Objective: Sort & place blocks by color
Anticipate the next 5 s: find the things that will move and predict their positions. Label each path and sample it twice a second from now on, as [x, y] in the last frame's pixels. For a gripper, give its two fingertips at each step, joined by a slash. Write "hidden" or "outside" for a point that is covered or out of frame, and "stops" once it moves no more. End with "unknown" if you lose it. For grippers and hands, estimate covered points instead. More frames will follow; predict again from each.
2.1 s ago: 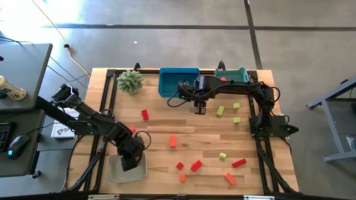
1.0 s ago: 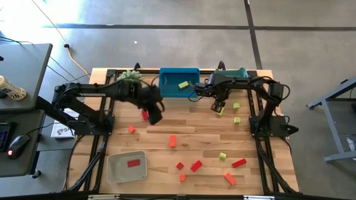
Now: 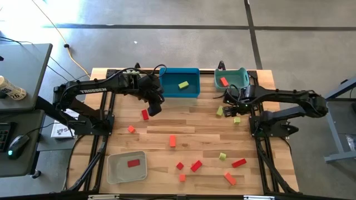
green cube: [237, 121] [237, 121] [237, 121] [237, 121] [236, 120] hidden hidden [205, 68] [193, 77] [188, 87] [185, 90]
robot's right gripper: [233, 115]/[239, 114] [235, 118]/[241, 117] [234, 119]/[240, 118] [234, 119]/[240, 118] [234, 121]/[241, 120] [234, 122]/[237, 122] [217, 105]/[221, 105] [202, 69]/[205, 68] [189, 78]/[192, 76] [189, 88]/[192, 87] [189, 88]/[193, 86]

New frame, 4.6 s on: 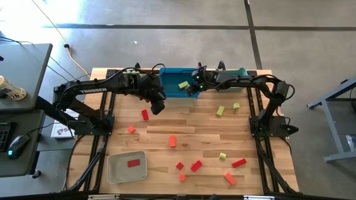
robot's left gripper: [161, 99]/[163, 102] [152, 102]/[155, 106] [138, 111]/[142, 116] [132, 121]/[137, 125] [128, 124]/[133, 128] [129, 126]/[133, 130] [129, 125]/[133, 130] [126, 128]/[131, 132] [130, 129]/[132, 132] [145, 130]/[147, 132] [161, 117]/[162, 118]
robot's right gripper: [189, 88]/[193, 86] [188, 88]/[193, 85] [189, 85]/[194, 82] [189, 85]/[194, 82] [189, 85]/[194, 82] [189, 85]/[193, 83] [189, 85]/[193, 83] [189, 86]/[193, 83] [187, 88]/[191, 86] [178, 94]/[179, 93] [173, 93]/[171, 89]

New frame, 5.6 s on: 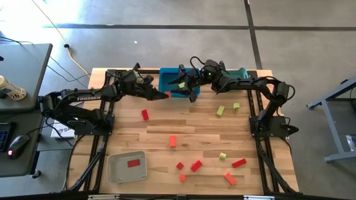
orange cube: [167, 94] [167, 89] [166, 84] [167, 84] [167, 84] [167, 84] [168, 81] [185, 68] [207, 69] hidden hidden
robot's left gripper: [168, 97]/[168, 96] [167, 88]/[167, 87] [167, 86]/[167, 85] [168, 86]/[168, 85] [168, 87]/[168, 85] [167, 88]/[168, 87] [167, 90]/[168, 90] [167, 89]/[168, 90] [167, 89]/[167, 91] [166, 91]/[166, 95] [165, 92]/[166, 97]
robot's right gripper: [171, 91]/[168, 85] [170, 91]/[168, 84] [169, 89]/[168, 82] [167, 89]/[166, 82] [167, 88]/[166, 84] [167, 88]/[167, 84] [167, 84]/[168, 81] [184, 71]/[187, 68] [207, 71]/[210, 69] [223, 77]/[226, 77] [224, 78]/[230, 77]

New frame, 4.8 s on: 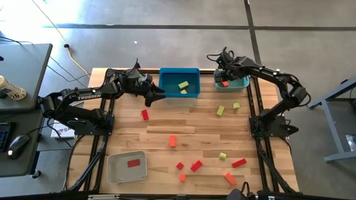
robot's left gripper: [165, 92]/[166, 97] [163, 95]/[164, 100] [159, 96]/[160, 102] [155, 95]/[157, 102] stops
robot's right gripper: [225, 78]/[229, 77] [221, 81]/[228, 80] [212, 87]/[219, 86] [205, 114]/[211, 112] [208, 135]/[215, 134] [223, 141]/[231, 140] [226, 144]/[235, 144] [221, 156]/[230, 156] [219, 159]/[227, 159] stops

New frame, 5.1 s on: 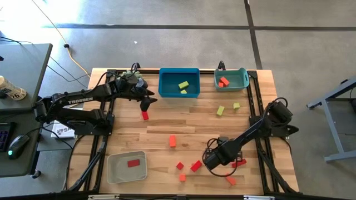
green cube: hidden hidden hidden hidden hidden hidden hidden [189, 80] [187, 87] [188, 90] [188, 90]
robot's left gripper: [154, 94]/[157, 100] [155, 94]/[157, 100] [155, 94]/[157, 100] [155, 94]/[157, 100] [155, 93]/[157, 99] [155, 93]/[157, 99] [153, 92]/[157, 95] [152, 93]/[156, 95] [151, 94]/[155, 98] [157, 96]/[158, 103] [164, 94]/[163, 103]
robot's right gripper: [218, 156]/[226, 157] [219, 156]/[227, 157] [219, 157]/[224, 157] [216, 152]/[220, 152] [204, 123]/[207, 123] [194, 86]/[197, 85] [193, 71]/[196, 70] [189, 83]/[191, 82] [187, 85]/[191, 84] [185, 84]/[189, 83] [183, 84]/[187, 82]

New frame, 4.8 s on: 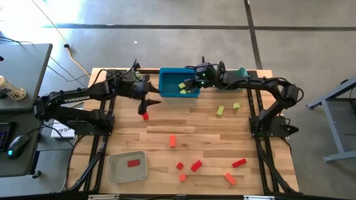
long orange block: [172, 141] [172, 141] [172, 141] [172, 141] [172, 141] [175, 141] [175, 142] [175, 139] [178, 125] [182, 106] [184, 97]
robot's left gripper: [162, 93]/[161, 102] [170, 100]/[167, 109] [180, 117]/[175, 125] [180, 136]/[173, 142] [176, 142]/[169, 145] [176, 138]/[169, 141] [175, 137]/[169, 140] [174, 136]/[171, 138] [176, 121]/[174, 125] [179, 102]/[179, 106] [182, 94]/[182, 98]
robot's right gripper: [184, 82]/[188, 81] [181, 86]/[186, 84] [183, 82]/[188, 80] [187, 84]/[192, 82] [189, 85]/[193, 82] [189, 85]/[194, 83] [189, 85]/[194, 83] [188, 86]/[193, 84] [185, 97]/[189, 96] [186, 100]/[190, 99] [186, 97]/[191, 96]

